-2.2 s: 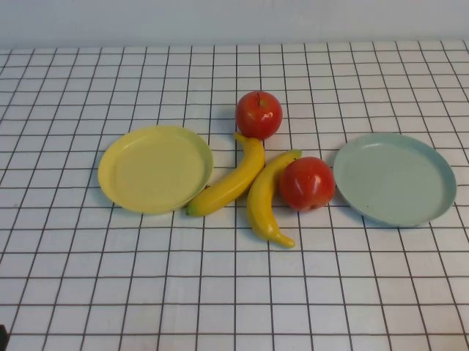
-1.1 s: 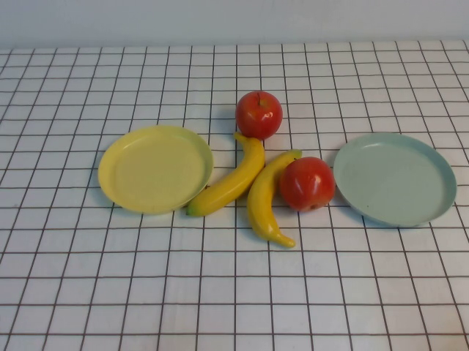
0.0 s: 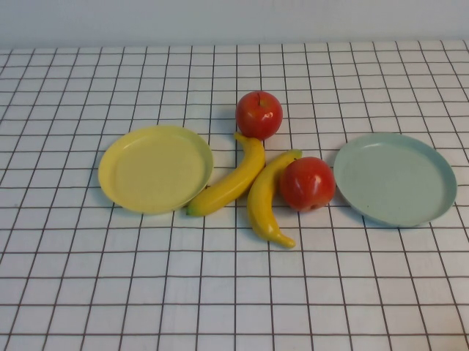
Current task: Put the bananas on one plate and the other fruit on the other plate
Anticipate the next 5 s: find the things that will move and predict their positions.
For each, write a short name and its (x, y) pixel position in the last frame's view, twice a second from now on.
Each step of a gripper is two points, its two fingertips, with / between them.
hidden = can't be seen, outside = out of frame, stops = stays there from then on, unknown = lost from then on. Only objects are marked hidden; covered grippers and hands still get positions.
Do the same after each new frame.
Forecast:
red apple: (307, 184) (307, 184) (307, 184) (307, 184) (308, 183) (311, 181) (309, 160) (273, 119) (155, 108) (145, 121) (155, 138)
robot's left gripper: outside (23, 142)/(80, 157) (206, 120)/(241, 146) (294, 143)/(309, 175) (306, 141)/(316, 175) (302, 158)/(317, 188) (308, 158)/(321, 183) (259, 93)/(275, 118) (143, 88)/(165, 108) (134, 105)/(158, 122) (139, 113)/(169, 129)

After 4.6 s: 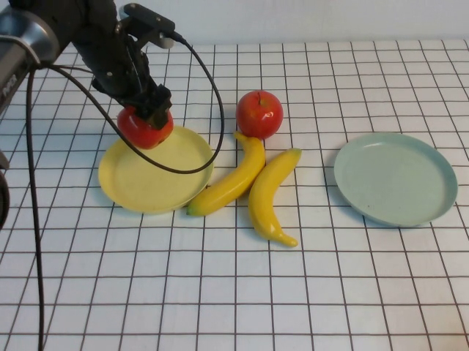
red apple: (145, 124) (157, 142) (169, 160) (177, 174) (174, 174) (171, 173) (181, 170) (174, 177) (169, 177) stops
robot's left gripper: (134, 106)/(159, 122) (137, 117)/(171, 133) (130, 109)/(165, 124) (135, 57)/(139, 58) (137, 65)/(137, 65) (200, 91)/(200, 91) (216, 70)/(217, 70) (216, 72)/(216, 72) (199, 69)/(232, 75) (229, 65)/(264, 85) (236, 91)/(267, 111)

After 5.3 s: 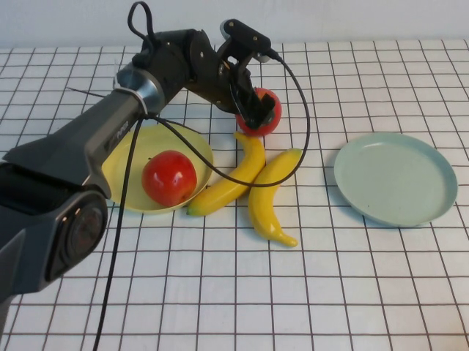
red apple: (169, 178) (169, 178) (169, 178) (172, 179) (180, 182) stops
red apple: (259, 112) (225, 101) (191, 91) (166, 98) (155, 130) (152, 141) (154, 138) (157, 135) stops
yellow plate: (155, 169) (155, 169) (155, 169) (157, 170) (162, 172) stops
robot's left gripper: (240, 96)/(269, 117) (245, 98)/(269, 116) (231, 81)/(255, 103) (115, 102)/(145, 117) (124, 128)/(150, 143) (120, 119)/(152, 129) (106, 62)/(142, 80) (53, 131)/(60, 132) outside outside outside

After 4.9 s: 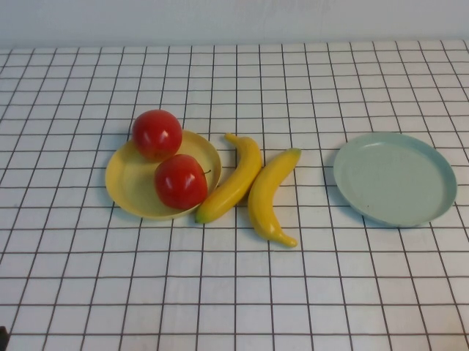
yellow banana: (267, 197) (267, 197) (267, 197) (267, 197) (267, 197) (267, 197) (267, 197) (267, 197) (267, 197) (296, 179) (343, 151)
robot's right gripper: outside outside outside outside outside outside outside (341, 186)/(341, 186) (256, 185)/(288, 181) (250, 210)/(277, 205) (315, 164)/(339, 160)

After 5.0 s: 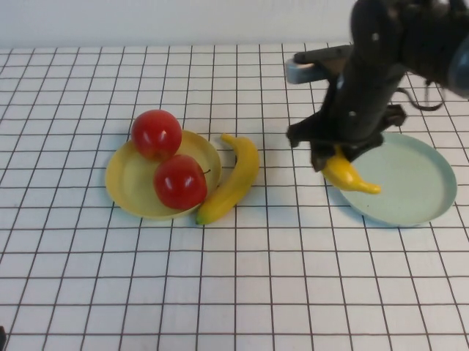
yellow banana: (343, 151) (370, 159) (397, 168) (419, 175) stops
yellow banana: (236, 181) (236, 181) (236, 181) (236, 181) (239, 181) (241, 181) (270, 169) (317, 150) (348, 161) (375, 180) (380, 184)
robot's right gripper: (315, 164)/(339, 160) (421, 185)/(446, 182) (404, 191)/(431, 189) (357, 150)/(388, 146) (248, 165)/(278, 163) (228, 163)/(255, 162) (244, 164)/(264, 162) (289, 117)/(311, 116) (384, 177)/(407, 176) (377, 161)/(404, 159) (389, 109)/(390, 109)

